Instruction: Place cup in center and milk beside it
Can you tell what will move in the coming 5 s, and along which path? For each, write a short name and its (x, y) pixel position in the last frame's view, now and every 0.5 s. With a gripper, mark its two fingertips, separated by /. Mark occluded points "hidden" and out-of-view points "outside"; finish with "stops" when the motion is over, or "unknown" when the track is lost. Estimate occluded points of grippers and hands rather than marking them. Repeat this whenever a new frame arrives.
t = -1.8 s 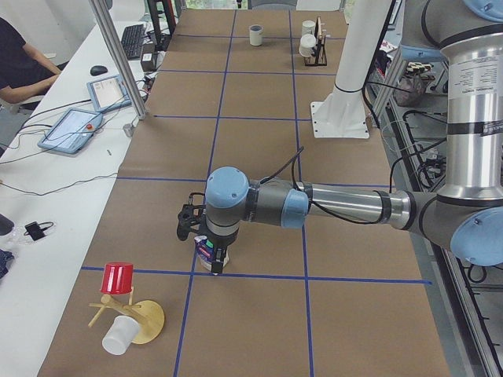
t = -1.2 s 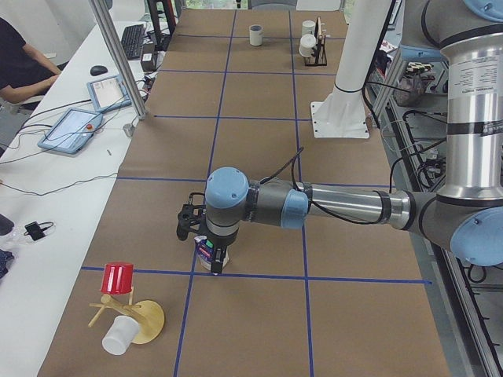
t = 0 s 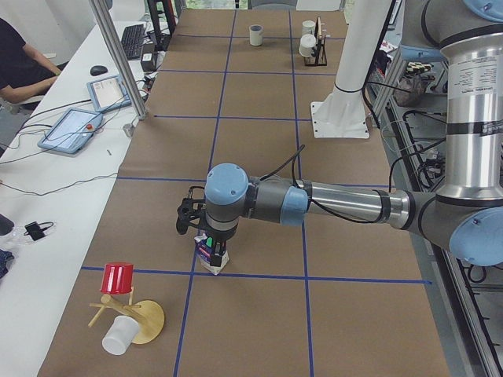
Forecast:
white mug: (255, 35) (255, 35) (255, 35) (255, 35) (255, 35) (245, 35) (230, 45) (213, 66) (216, 83) (223, 100) (226, 106)
robot's right gripper: (241, 10)/(241, 3) (246, 16)/(245, 9) (257, 27)/(254, 21) (259, 30)/(256, 25) (258, 32)/(256, 29) (252, 31)/(252, 31) (227, 29)/(227, 29) (214, 59)/(214, 59) (219, 90)/(219, 89) (226, 99)/(227, 99) (228, 101)/(228, 98)

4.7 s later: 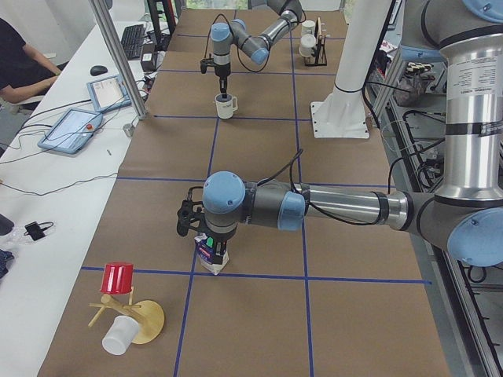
robot's left gripper: (218, 256)/(223, 227) (217, 256)/(222, 226) (201, 242)/(209, 214) (192, 242)/(208, 220) (197, 241)/(214, 220) (199, 244)/(216, 224) (197, 252)/(214, 232) (200, 251)/(217, 231) (204, 255)/(221, 235) (208, 251)/(223, 232) (211, 244)/(219, 233)
robot's right gripper: (227, 100)/(227, 100) (227, 100)/(227, 95) (218, 86)/(220, 78) (219, 65)/(221, 56) (221, 61)/(223, 51) stops

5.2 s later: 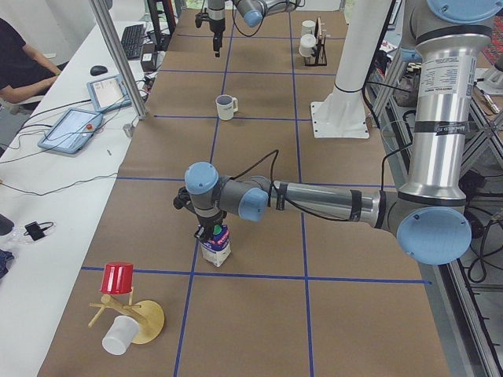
milk carton with green cap: (215, 244) (211, 198) (206, 152) (208, 133) (212, 121) (215, 109) stops
robot's left gripper: (211, 239)/(218, 229) (204, 205)/(211, 195) (198, 149)/(202, 140) (210, 115)/(213, 107) (209, 104)/(210, 97) (214, 103)/(215, 96) (216, 101)/(218, 85) (200, 107)/(205, 91) (179, 150)/(187, 133) (186, 206)/(192, 186) (198, 240)/(201, 216)
robot's right gripper: (221, 59)/(223, 50) (222, 59)/(224, 50) (224, 58)/(226, 49) (226, 57)/(228, 48) (226, 57)/(229, 48) (227, 57)/(228, 48) (228, 57)/(230, 48) (231, 56)/(232, 47) (229, 32)/(230, 23) (231, 15)/(233, 7) (235, 9)/(238, 2)

